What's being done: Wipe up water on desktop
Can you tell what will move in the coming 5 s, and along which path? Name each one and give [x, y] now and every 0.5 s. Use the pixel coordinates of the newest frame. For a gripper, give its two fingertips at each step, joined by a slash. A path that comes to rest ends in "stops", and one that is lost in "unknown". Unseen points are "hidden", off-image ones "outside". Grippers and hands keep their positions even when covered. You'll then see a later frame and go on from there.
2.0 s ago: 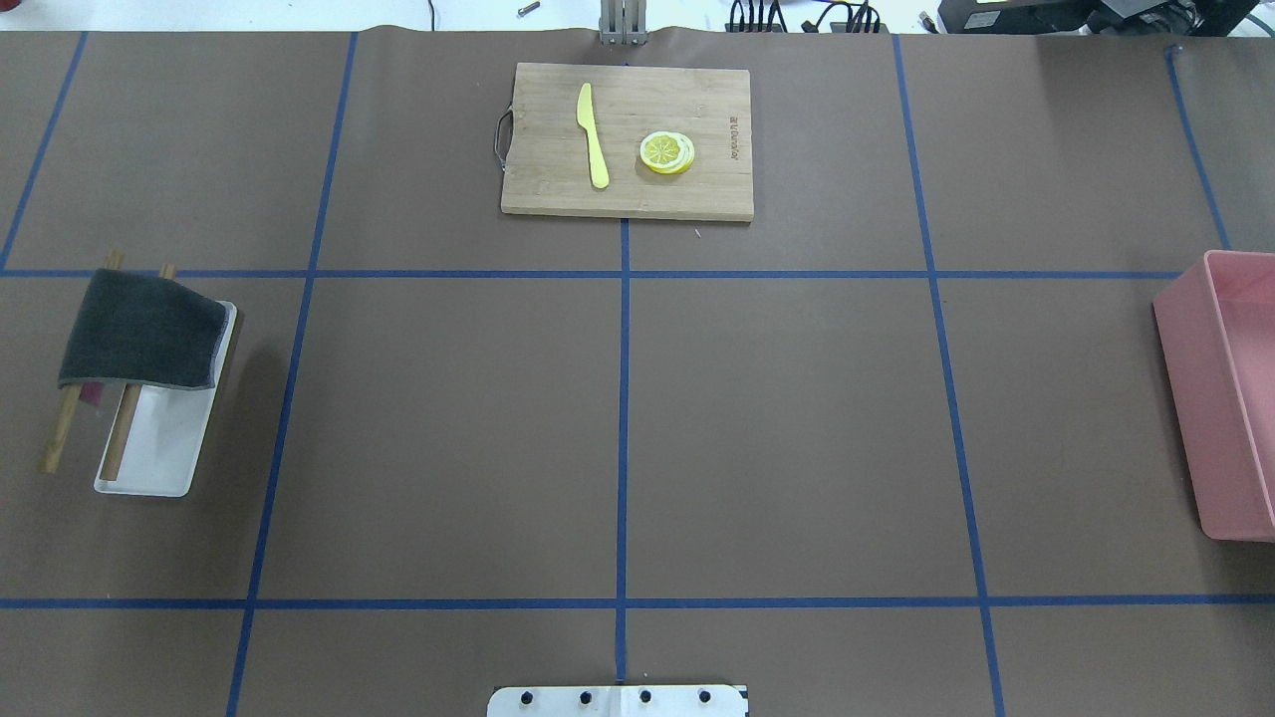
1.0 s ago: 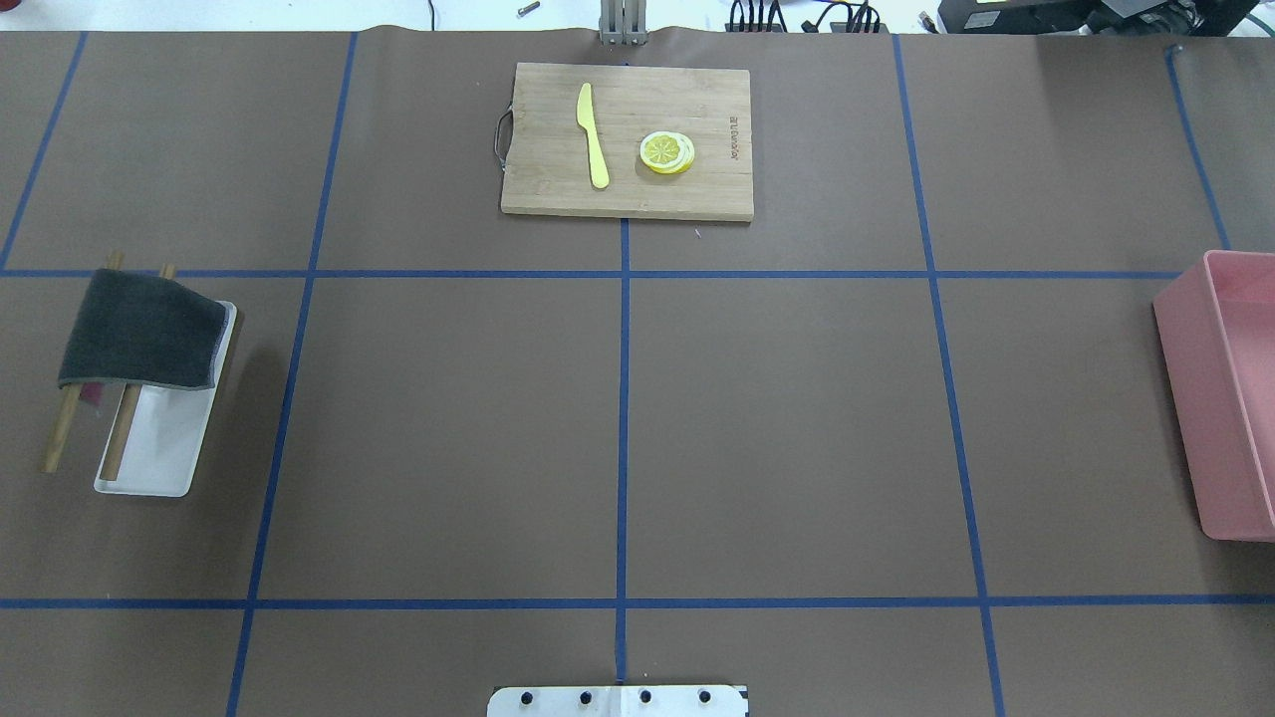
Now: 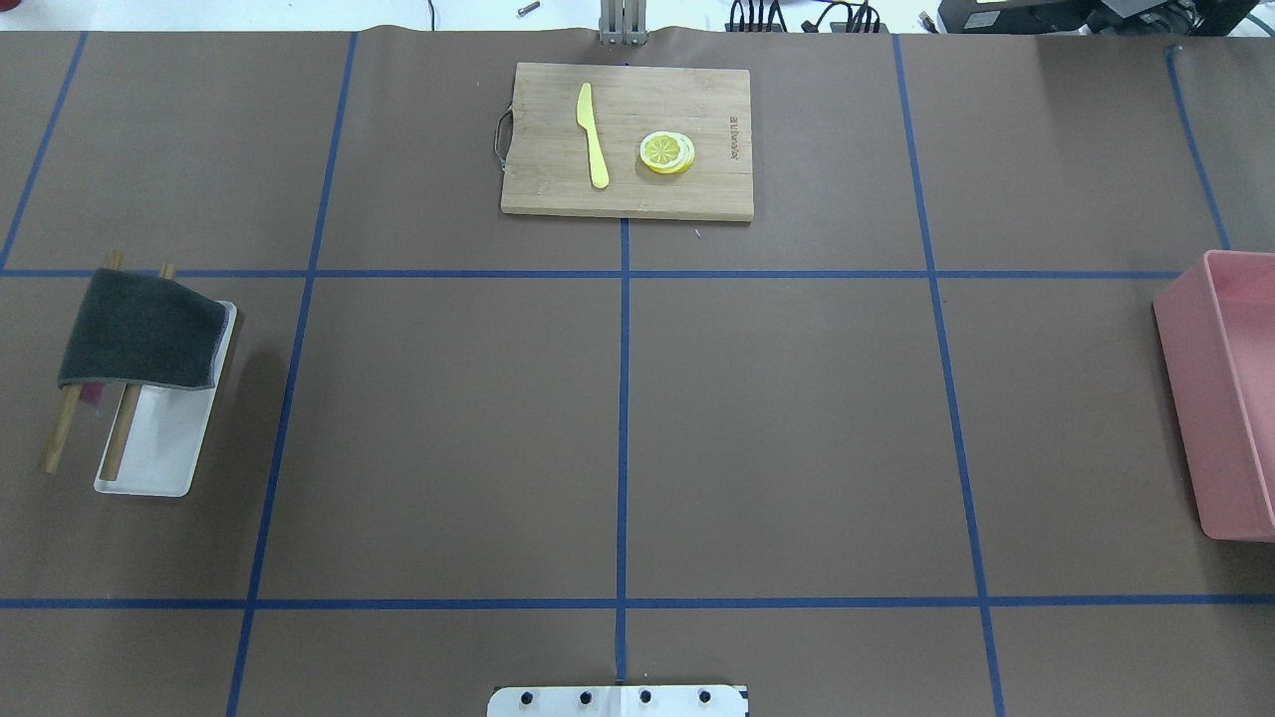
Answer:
gray and pink cloth: [139, 333] [139, 333] [139, 333] [139, 333] [139, 333] [139, 333] [139, 333] [139, 331] [134, 325] [113, 317] [110, 313]
robot's left gripper: outside outside outside outside outside/[71, 275] [47, 322]/[122, 320] [66, 326]/[120, 326] [76, 329]/[112, 329] [73, 319]/[88, 319] [64, 308]/[68, 308] [62, 300]/[65, 300]

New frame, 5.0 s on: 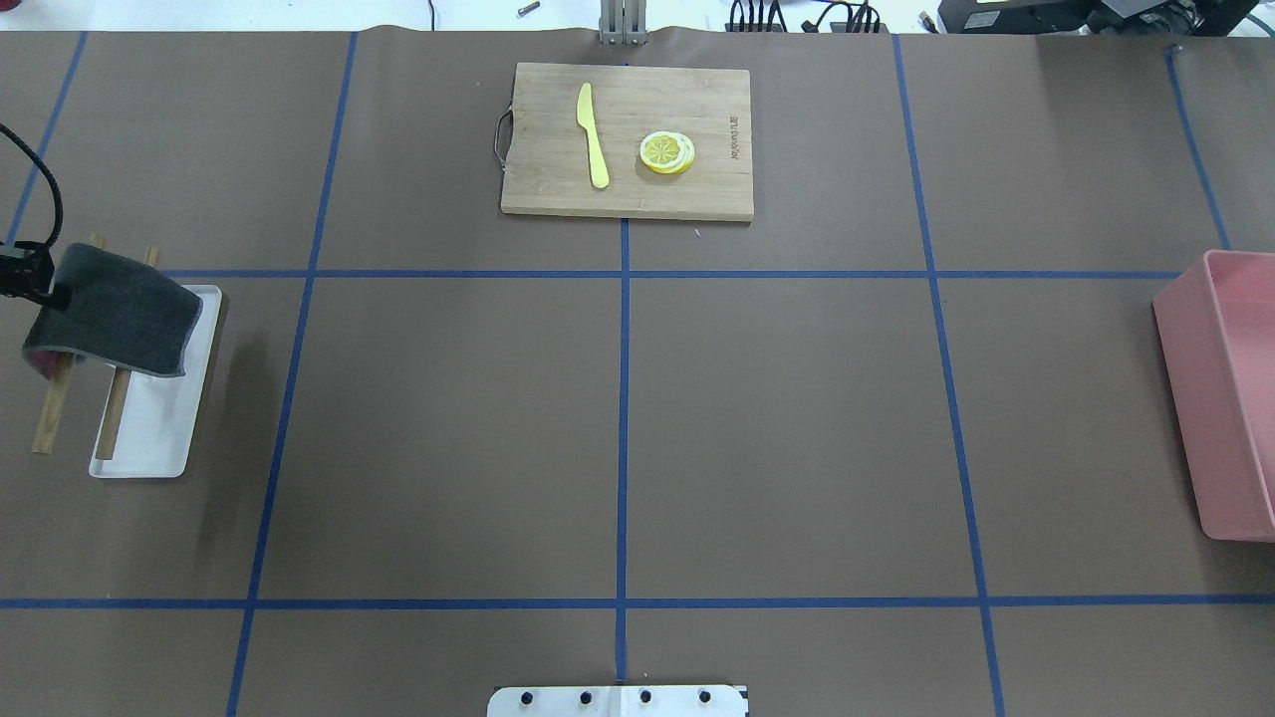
gray and pink cloth: [110, 313] [83, 257] [150, 184] [293, 158] [416, 199] [555, 274] [643, 298] [699, 307] [711, 319] stops
robot's left gripper: [59, 297]/[63, 297] [24, 206]/[27, 205] [113, 107]/[116, 105] [274, 117]/[278, 114] [420, 163]/[423, 160] [535, 224]/[537, 220] [627, 247]/[630, 243] [696, 259]/[698, 256] [706, 273]/[709, 270] [705, 275]/[708, 270] [689, 275]/[709, 247]
robot's right gripper: outside outside outside [1198, 139]/[1261, 117] [972, 185]/[1020, 144] [821, 270]/[861, 217] [740, 335]/[779, 276] [725, 354]/[763, 294] [722, 346]/[749, 307] [730, 331]/[735, 325] [730, 330]/[731, 328]

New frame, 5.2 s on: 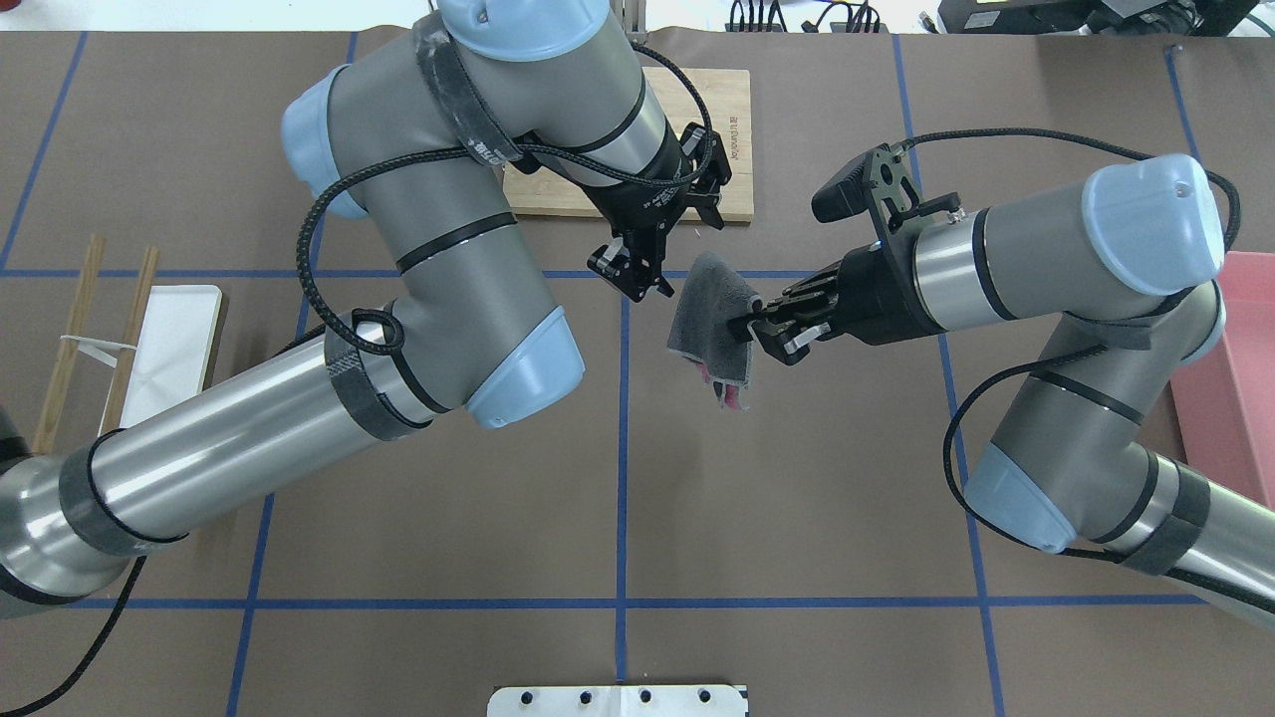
gray and pink cloth: [713, 329] [775, 339] [891, 336] [961, 327] [1047, 338] [1040, 354] [951, 406] [916, 423] [891, 433] [893, 425] [949, 379]
robot's left gripper: [667, 280]/[710, 222] [583, 236]/[634, 161] [496, 185]/[551, 110] [387, 162]/[450, 92] [254, 154]/[332, 95] [185, 164]/[272, 116] [170, 163]/[258, 118] stops
robot's right gripper: [735, 331]/[736, 330] [802, 345]/[803, 344] [935, 327]/[937, 326] [1013, 317]/[1014, 316] [1070, 336]/[1072, 335] [1020, 381]/[1022, 380] [927, 424]/[928, 422] [819, 477]/[821, 476] [793, 483]/[795, 482] [856, 419]/[858, 418] [930, 356]/[932, 355]

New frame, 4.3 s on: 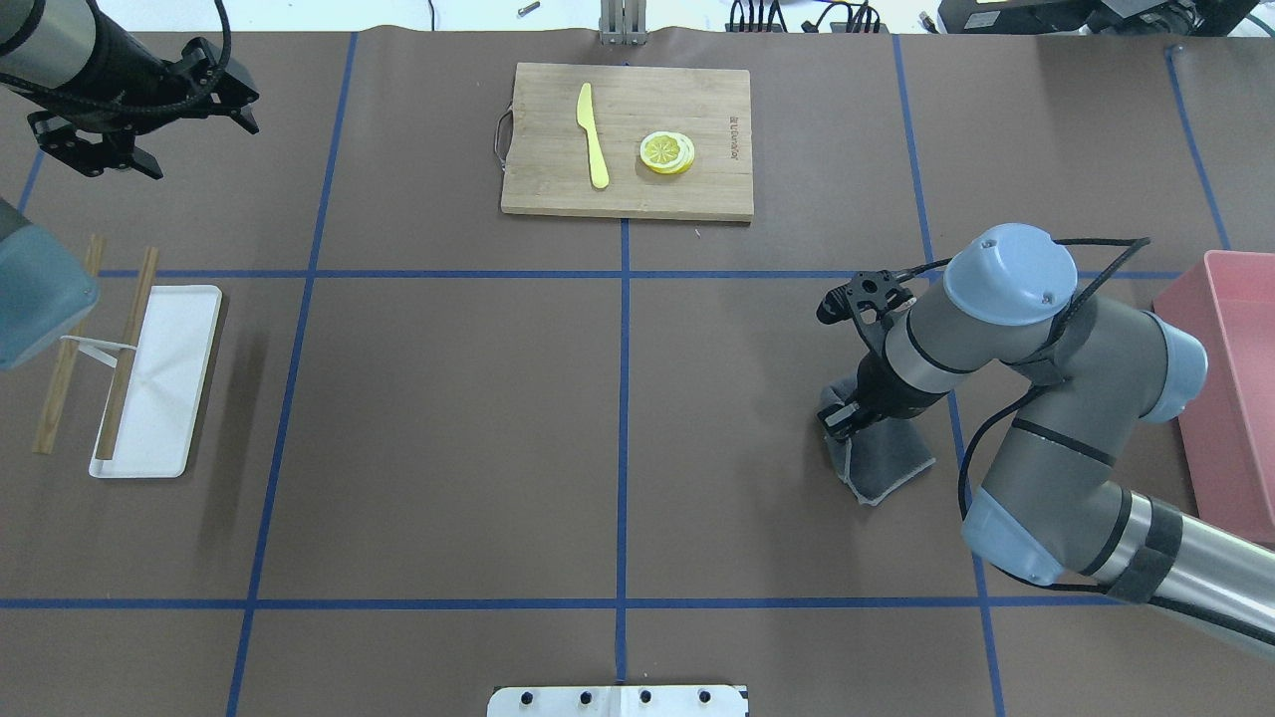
gray and pink cloth: [875, 440] [931, 394] [987, 348] [985, 341] [953, 374] [909, 449] [873, 491] [881, 410] [896, 289] [979, 201] [1105, 134]
robot's right gripper: [836, 436]/[838, 435] [903, 377]/[905, 377] [970, 329]/[972, 328] [955, 338]/[956, 337] [913, 404]/[914, 403] [858, 507]/[859, 506] [827, 492]/[828, 491] [855, 393]/[857, 392] [899, 278]/[901, 277] [989, 163]/[991, 162] [1208, 136]/[1209, 136]

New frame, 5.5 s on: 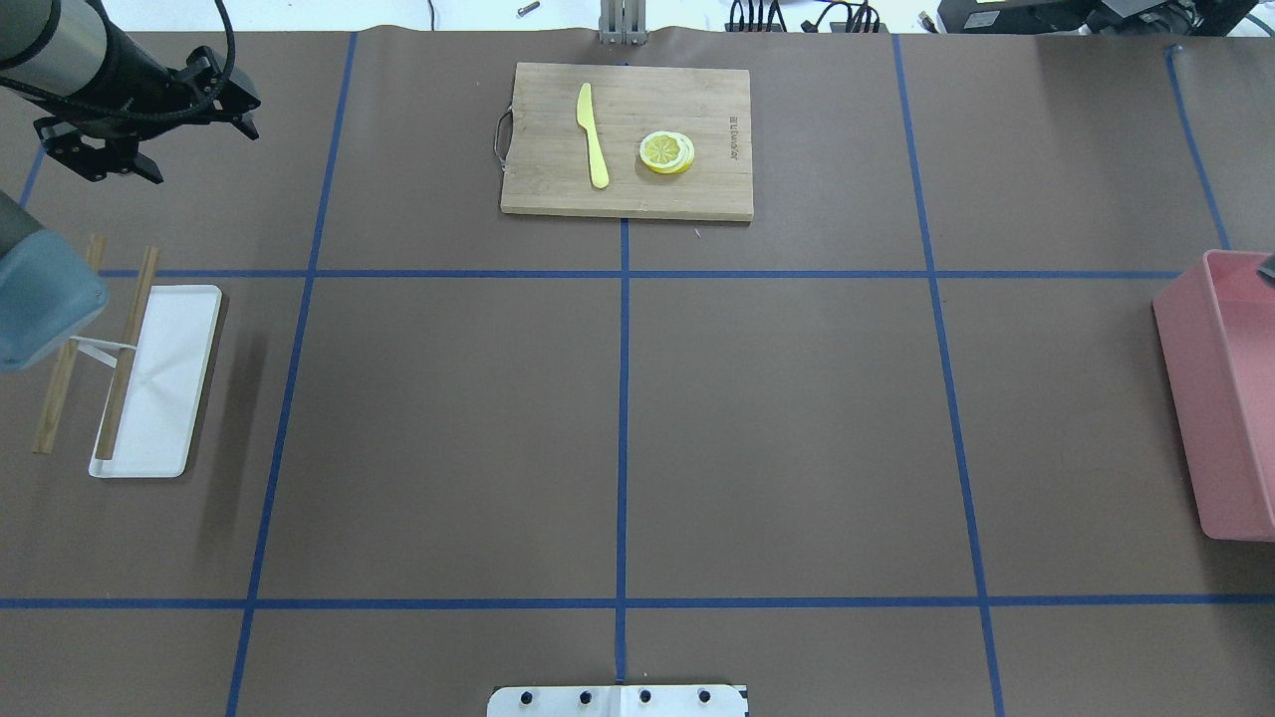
gray and pink cloth: [1269, 271] hidden [1263, 402] stops
robot's left gripper: [160, 171]/[248, 131] [159, 171]/[247, 131] [147, 172]/[237, 134] [0, 202]/[102, 178] outside outside outside outside outside outside outside

